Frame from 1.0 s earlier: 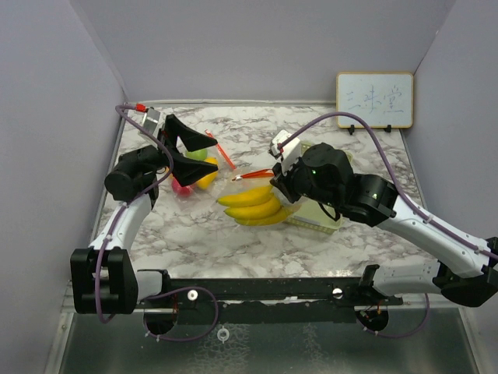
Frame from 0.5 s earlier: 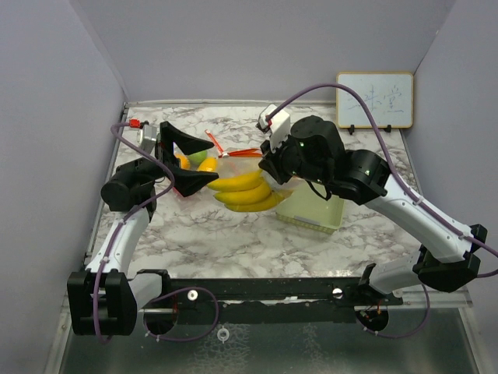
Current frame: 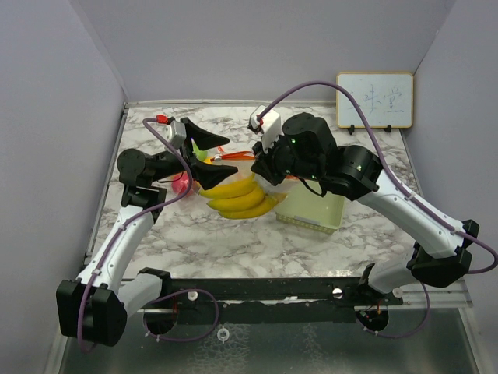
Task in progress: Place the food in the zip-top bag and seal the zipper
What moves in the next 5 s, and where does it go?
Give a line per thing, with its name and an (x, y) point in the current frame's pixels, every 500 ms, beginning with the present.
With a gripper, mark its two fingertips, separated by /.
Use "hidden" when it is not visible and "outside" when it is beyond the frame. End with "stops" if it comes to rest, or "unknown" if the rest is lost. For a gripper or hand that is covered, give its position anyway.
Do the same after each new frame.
clear zip-top bag with orange zipper: (247, 185) (247, 183) (248, 182) (250, 178) (237, 173) (245, 185) (242, 180) (240, 179) (247, 185) (242, 182) (229, 174)
bunch of yellow bananas: (240, 198) (241, 197) (242, 196) (241, 195) (227, 178) (232, 197) (229, 188) (227, 188) (231, 197) (228, 193) (216, 183)
robot's left gripper: (230, 140)/(237, 167) (227, 139)/(236, 160) (225, 134)/(236, 157) (231, 143)/(231, 143) (234, 142)/(234, 142) (237, 154)/(237, 154) (237, 156)/(237, 156) (237, 156)/(237, 156) (238, 157)/(238, 157) (227, 140)/(227, 140) (223, 138)/(223, 138)
robot's right gripper: (252, 167)/(253, 166) (252, 167)/(253, 166) (252, 167)/(253, 165) (253, 166)/(254, 165) (250, 169)/(260, 157) (240, 158)/(249, 142) (230, 152)/(233, 144) (228, 153)/(229, 151) (247, 156)/(248, 153) (275, 177)/(276, 176) (287, 193)/(294, 186)

